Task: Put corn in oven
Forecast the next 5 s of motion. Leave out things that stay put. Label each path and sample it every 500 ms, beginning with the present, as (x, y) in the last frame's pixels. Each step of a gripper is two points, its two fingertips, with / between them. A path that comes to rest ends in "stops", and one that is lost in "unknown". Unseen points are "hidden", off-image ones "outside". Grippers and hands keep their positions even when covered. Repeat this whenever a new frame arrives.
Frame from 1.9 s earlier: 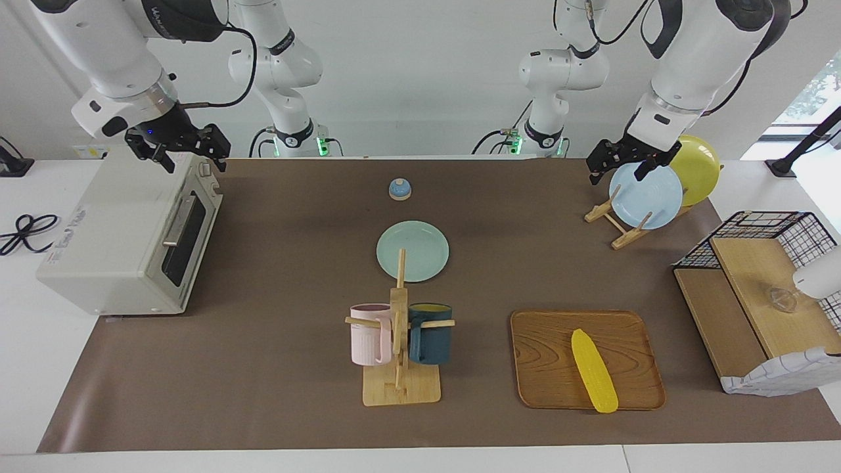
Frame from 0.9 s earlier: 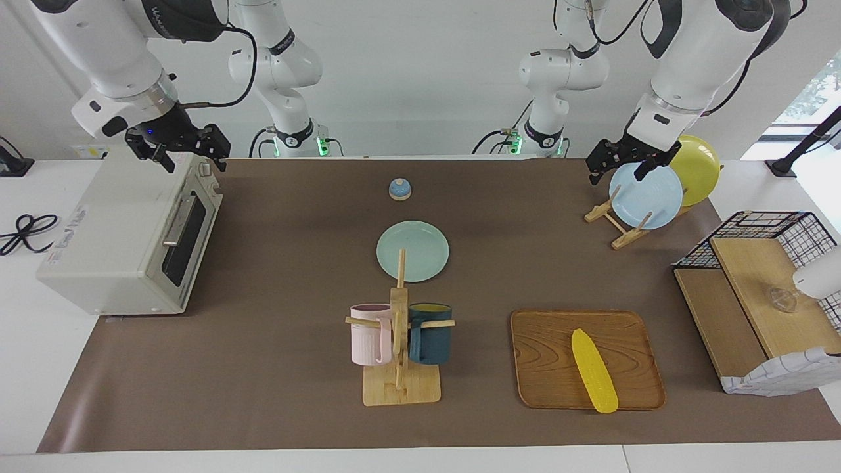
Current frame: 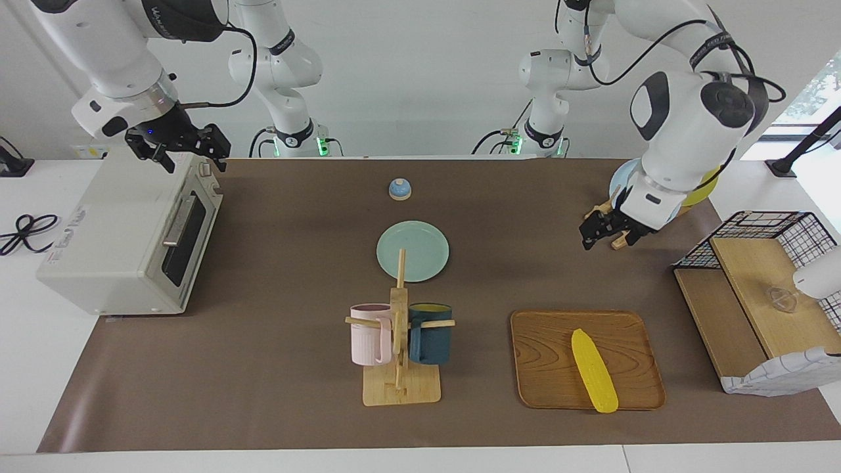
yellow corn: (594, 371) (594, 371) (594, 371) (594, 371) (594, 371) (596, 353) (600, 277) (542, 204) (472, 216) (445, 230) (418, 245)
robot's left gripper: (591, 245)/(630, 240) (581, 325)/(618, 319) (581, 355)/(620, 351) (580, 367)/(619, 365) (579, 372)/(611, 372) (585, 364)/(607, 364) (592, 277)/(616, 276) (529, 208)/(552, 207) (456, 218)/(478, 218) (418, 237)/(438, 237) (405, 247)/(424, 247)

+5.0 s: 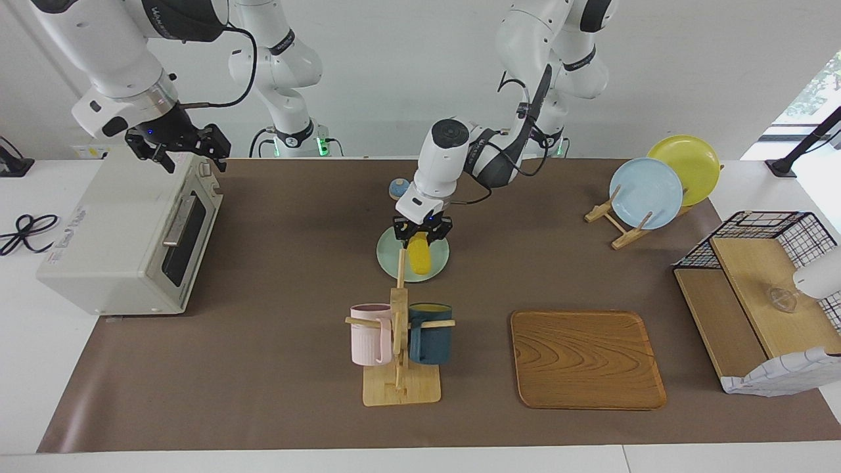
robot's left gripper: (405, 247)/(424, 247) (401, 246)/(420, 245) (399, 246)/(425, 245) (403, 248)/(437, 247) (470, 253)/(507, 248) (541, 263)/(577, 256) (601, 246)/(639, 240) (599, 212)/(639, 206) (595, 193)/(635, 188) (588, 193)/(628, 188) (583, 192)/(623, 188)
robot's right gripper: (172, 168)/(220, 167) (172, 168)/(220, 167) (172, 168)/(220, 167) (174, 167)/(221, 167) (196, 200)/(207, 200) (194, 205)/(194, 205) (186, 206)/(187, 207) (185, 208)/(186, 208) (185, 207)/(185, 208) (189, 209)/(189, 209) (210, 215)/(211, 215)

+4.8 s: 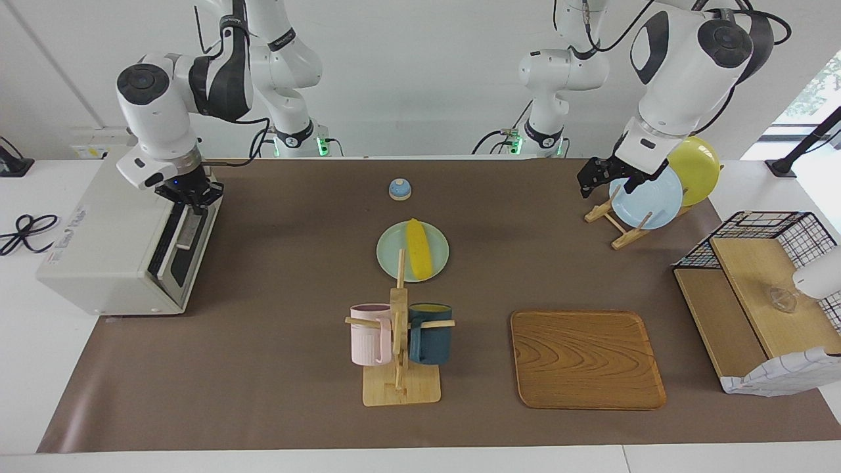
oven door with glass window: (188, 240) (205, 247) (222, 254) (229, 259) stops
robot's right gripper: (198, 211)/(198, 211) (237, 227)/(237, 227) (262, 249)/(262, 249) (268, 260)/(268, 260) (301, 260)/(301, 260) (326, 251)/(351, 249) (365, 228)/(403, 225) (442, 236)/(477, 235) (438, 245)/(462, 244) (434, 243)/(453, 242) (440, 244)/(444, 244)

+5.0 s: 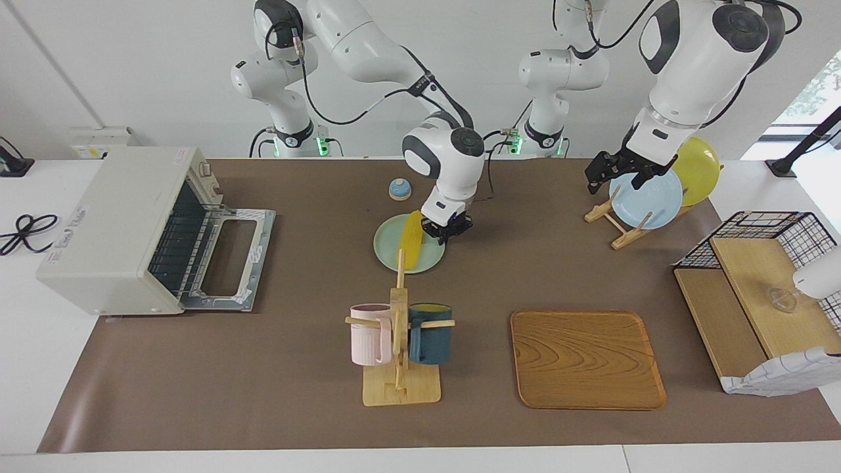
yellow corn: (411, 240) (378, 243) (324, 243) (243, 244) (223, 252) (204, 255) (181, 252) (171, 249) (172, 247) (182, 246) (190, 244)
light green plate: (409, 243) (375, 245) (322, 243) (243, 240) (221, 245) (203, 246) (184, 243) (176, 240) (177, 238) (183, 240) (187, 242)
robot's right gripper: (440, 244)/(443, 243) (424, 239)/(425, 239) (358, 237)/(359, 237) (282, 233)/(283, 233) (255, 241)/(256, 241) (243, 242)/(244, 242) (225, 236)/(226, 236) (213, 236)/(214, 236) (213, 236)/(229, 235) (235, 238)/(247, 236) (265, 248)/(265, 248)

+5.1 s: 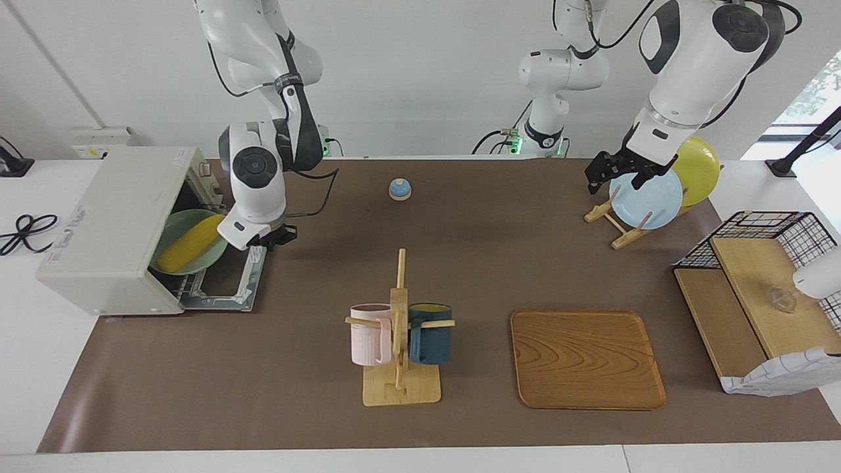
yellow corn: (191, 243) (191, 243) (191, 243) (190, 243) (187, 242) (164, 243) hidden hidden hidden hidden hidden
light green plate: (188, 242) (188, 242) (188, 242) (188, 242) (184, 240) (161, 240) hidden hidden hidden hidden hidden
oven door with glass window: (229, 259) (229, 259) (229, 259) (228, 259) (225, 256) (193, 243) (186, 241) stops
robot's right gripper: (268, 249)/(269, 249) (275, 256)/(275, 256) (278, 256)/(278, 256) (270, 256)/(270, 256) (264, 251)/(265, 251) (208, 221)/(209, 221) (188, 215)/(189, 215) (172, 197)/(189, 196) (164, 191)/(212, 186) (169, 189)/(217, 183) (170, 188)/(218, 185)

